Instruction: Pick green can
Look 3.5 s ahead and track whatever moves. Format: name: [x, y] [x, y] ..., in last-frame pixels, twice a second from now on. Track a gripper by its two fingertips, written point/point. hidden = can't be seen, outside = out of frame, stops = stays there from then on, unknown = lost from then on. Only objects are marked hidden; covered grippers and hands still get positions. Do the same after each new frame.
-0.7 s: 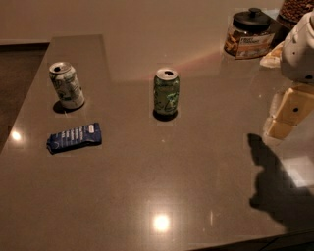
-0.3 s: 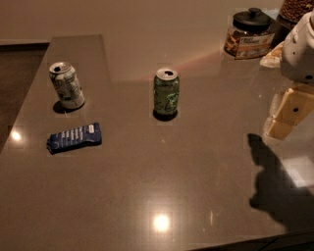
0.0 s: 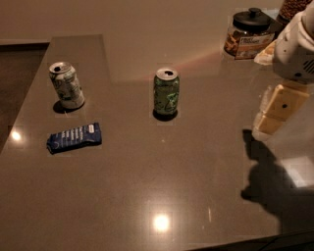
green soda can: [166, 92] [166, 92] [166, 92] [166, 92] [166, 92] [165, 92] [160, 85] [158, 77]
robot gripper: [258, 137]/[256, 60] [233, 127]/[237, 58] [209, 119]/[219, 58] [183, 112]/[198, 58] [165, 109]/[180, 62] [155, 102]/[167, 69] [151, 90]/[160, 64] [148, 81]/[158, 55]

